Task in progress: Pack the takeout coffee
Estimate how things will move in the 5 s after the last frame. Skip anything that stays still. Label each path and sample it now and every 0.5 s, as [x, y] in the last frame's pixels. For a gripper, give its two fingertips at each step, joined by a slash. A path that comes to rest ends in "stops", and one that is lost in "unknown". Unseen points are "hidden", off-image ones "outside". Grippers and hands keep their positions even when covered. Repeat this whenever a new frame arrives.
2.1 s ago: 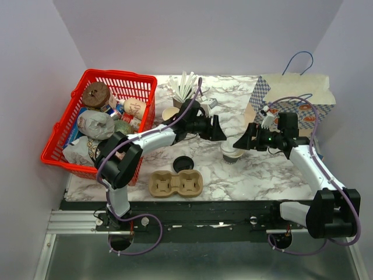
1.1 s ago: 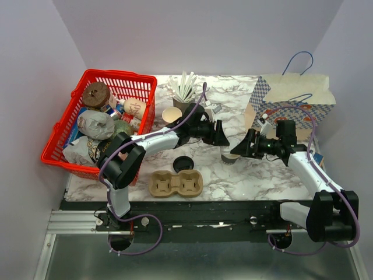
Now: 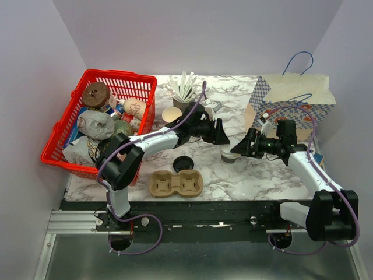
robot's left gripper: [224, 140]/[230, 142] [224, 140]/[230, 142] [227, 137]/[233, 138] [216, 135]/[223, 137] [215, 141]/[221, 143] [220, 141]/[225, 143] [224, 139]/[229, 140] [220, 134]/[226, 136] [219, 145]/[223, 147] [225, 143]/[229, 145] [226, 141]/[231, 143]

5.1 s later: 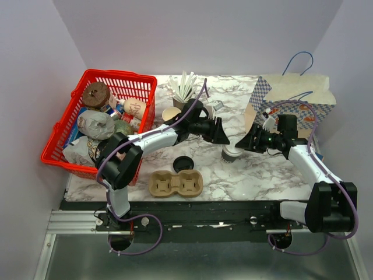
robot's left gripper: [226, 141]/[230, 143] [223, 140]/[229, 142] [226, 136]/[231, 138] [227, 137]/[233, 138] [228, 134]/[234, 134] [226, 134]/[232, 135] [226, 134]/[231, 135] [227, 134]/[232, 135] [229, 133]/[234, 134] stops
robot's right gripper: [236, 145]/[243, 148] [235, 144]/[244, 148] [237, 145]/[246, 149] [237, 148]/[244, 154] [240, 146]/[246, 153] [240, 146]/[246, 154] [240, 147]/[246, 155] [241, 148]/[246, 155] [240, 148]/[246, 154] [238, 150]/[243, 155] [237, 150]/[242, 154]

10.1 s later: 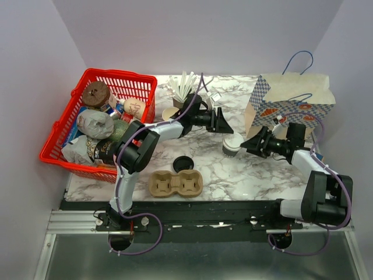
coffee cup with white lid: [233, 144] [232, 144] [232, 144] [232, 143] [232, 143] [232, 143] [232, 143] [232, 143] [231, 143] [228, 143] [218, 142]
robot's left gripper: [228, 131]/[233, 131] [225, 135]/[229, 134] [225, 135]/[228, 133] [225, 134]/[228, 132] [227, 131]/[231, 129] [223, 123]/[231, 125] [213, 113]/[220, 125] [194, 114]/[202, 129] [189, 115]/[197, 129] [188, 117]/[198, 130] [180, 111]/[191, 123]
robot's right gripper: [242, 145]/[247, 150] [241, 145]/[246, 150] [242, 146]/[245, 150] [243, 146]/[247, 150] [242, 146]/[250, 151] [246, 138]/[255, 139] [235, 139]/[242, 123] [237, 143]/[237, 125] [233, 148]/[231, 131] [232, 149]/[230, 132] [221, 147]/[219, 131]

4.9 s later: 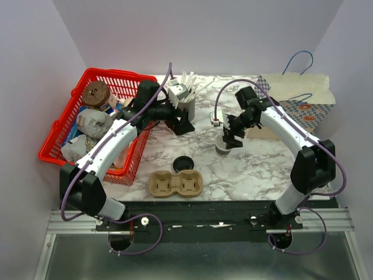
coffee cup with white lid: [224, 143] [195, 136] [173, 139] [167, 141] stops
robot's left gripper: [185, 115]/[195, 128] [152, 93]/[167, 102] [132, 91]/[149, 98] [132, 96]/[149, 102] [132, 90]/[149, 96] [126, 87]/[145, 91] [123, 92]/[143, 96] [123, 93]/[143, 97] [124, 97]/[143, 101] stops
robot's right gripper: [226, 148]/[223, 132] [196, 140]/[192, 125] [175, 144]/[169, 129] [170, 146]/[165, 130] [172, 141]/[169, 122] [180, 173]/[179, 158] [174, 184]/[173, 172] [173, 188]/[173, 176] [173, 189]/[173, 178] [174, 188]/[174, 178] [175, 186]/[175, 179]

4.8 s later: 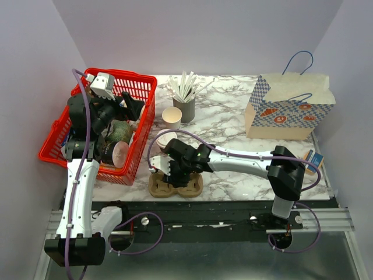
brown cardboard cup carrier: [175, 183] [174, 176] [172, 173] [172, 167] [224, 158] [253, 170] [259, 180] [257, 186] stops
robot's left gripper: [124, 97]/[143, 101] [123, 88]/[143, 92] [125, 79]/[144, 82] [128, 81]/[146, 85] [163, 62]/[179, 77] [227, 70]/[238, 86] [227, 79]/[237, 94] [223, 85]/[233, 100] [220, 82]/[230, 99] [209, 81]/[219, 100] [204, 89]/[214, 106]
robot's right gripper: [174, 186]/[174, 179] [174, 178]/[173, 171] [171, 175]/[171, 169] [171, 172]/[171, 166] [223, 150]/[226, 144] [254, 172]/[258, 166] [261, 181]/[263, 174] [255, 189]/[254, 182] [248, 165]/[250, 147] [268, 101]/[277, 84] [276, 107]/[283, 92]

